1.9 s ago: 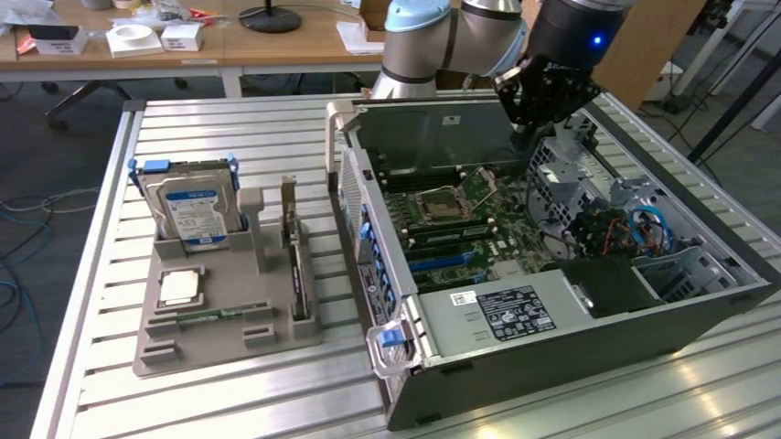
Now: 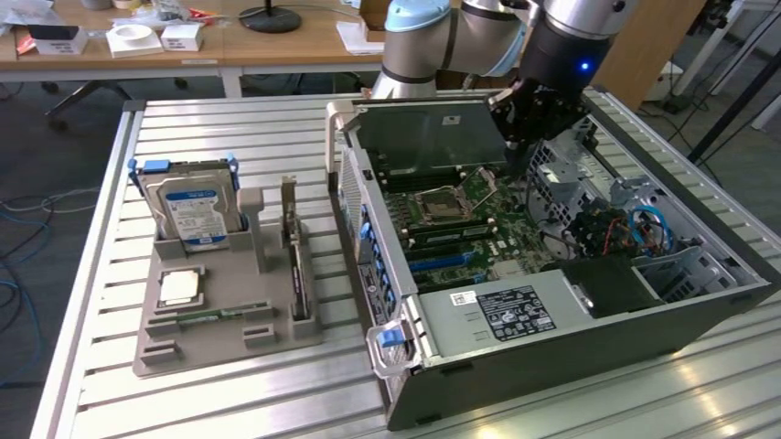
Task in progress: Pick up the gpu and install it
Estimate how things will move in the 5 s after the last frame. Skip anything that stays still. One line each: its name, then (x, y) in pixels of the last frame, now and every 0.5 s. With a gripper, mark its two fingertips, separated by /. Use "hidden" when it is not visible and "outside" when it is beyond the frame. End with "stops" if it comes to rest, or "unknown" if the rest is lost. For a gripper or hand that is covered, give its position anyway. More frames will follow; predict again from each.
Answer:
gripper: (510, 161)/(510, 161) (508, 166)/(507, 166) (506, 172)/(505, 172) (503, 177)/(503, 177) (503, 177)/(503, 177) (503, 177)/(503, 177) (503, 177)/(503, 177) (509, 177)/(509, 177) (520, 175)/(520, 175) (527, 175)/(527, 175) (527, 175)/(527, 175)

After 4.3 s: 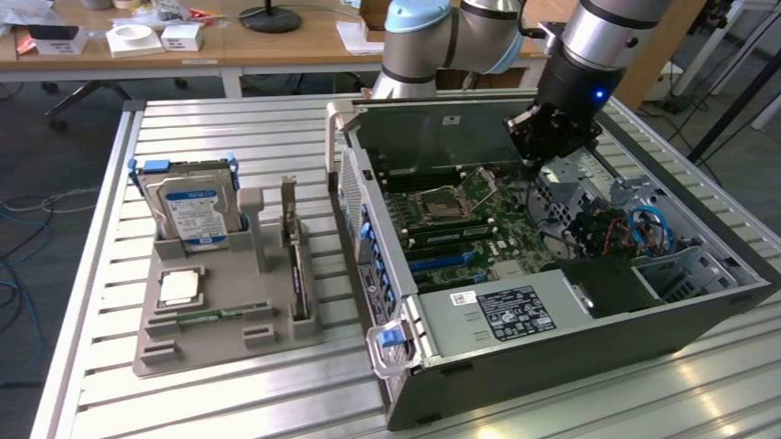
gripper: (526, 175)/(526, 175) (527, 175)/(527, 175) (522, 175)/(522, 175) (508, 177)/(508, 177) (493, 179)/(493, 179) (477, 181)/(477, 181) (470, 182)/(470, 182) (469, 183)/(469, 183) (457, 186)/(457, 186) (446, 194)/(445, 194) (447, 200)/(446, 200)

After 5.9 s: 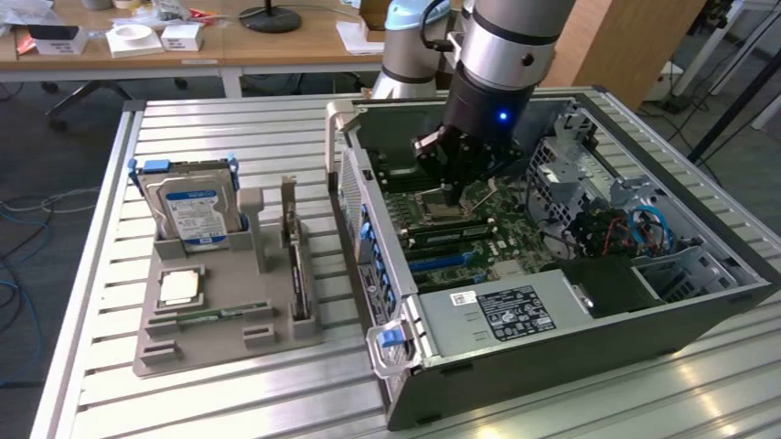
gripper: (452, 199)/(452, 199) (468, 198)/(468, 198) (482, 198)/(482, 198) (485, 198)/(484, 198) (485, 198)/(484, 198) (482, 193)/(482, 193) (476, 185)/(476, 185) (474, 179)/(474, 179) (474, 175)/(474, 175) stops

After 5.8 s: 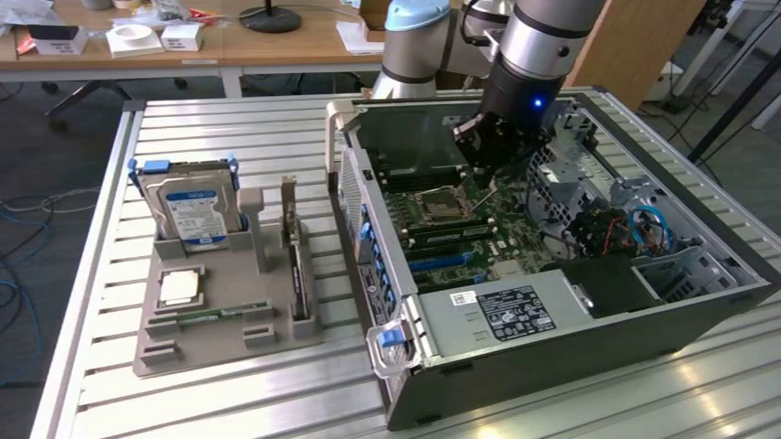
gripper: (480, 184)/(479, 184) (486, 194)/(485, 194) (491, 203)/(490, 203) (493, 208)/(493, 208) (496, 208)/(496, 208) (511, 205)/(511, 205) (523, 203)/(523, 203) (526, 199)/(526, 199) (523, 194)/(523, 194) (518, 186)/(518, 186) (511, 181)/(510, 181)

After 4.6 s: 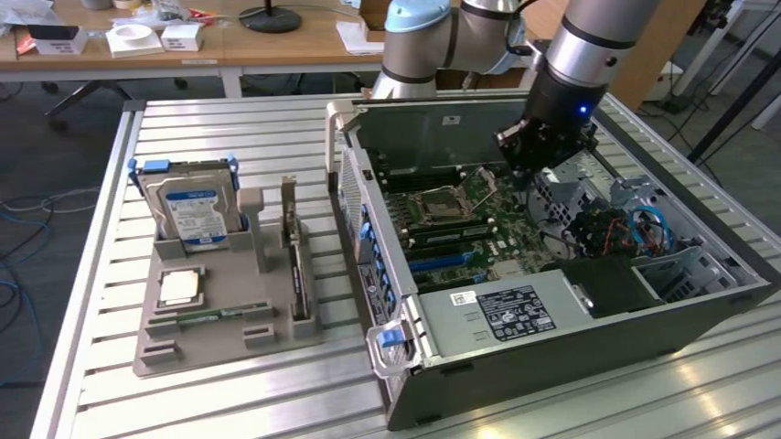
gripper: (517, 185)/(517, 185) (508, 181)/(508, 181) (494, 181)/(494, 181) (480, 183)/(480, 183) (465, 185)/(465, 185) (460, 191)/(459, 191) (464, 199)/(464, 199) (473, 201)/(472, 201) (485, 200)/(485, 200) (491, 199)/(491, 199) (493, 195)/(493, 195)

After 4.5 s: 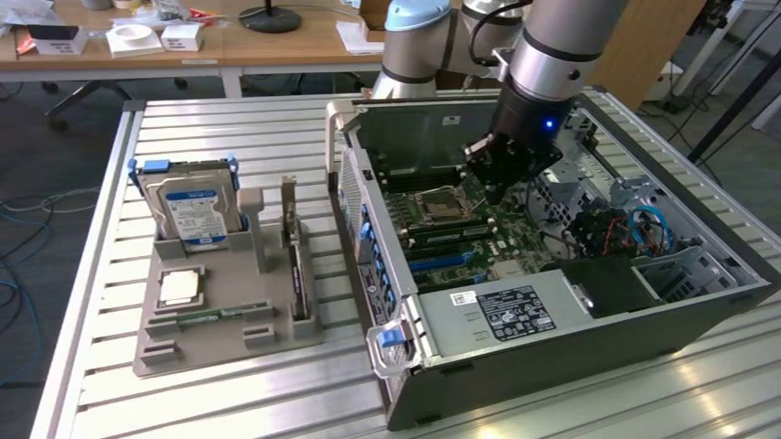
gripper: (491, 199)/(491, 199) (493, 195)/(493, 195) (497, 185)/(496, 185) (498, 182)/(498, 182) (498, 182)/(498, 182) (497, 184)/(497, 184) stops

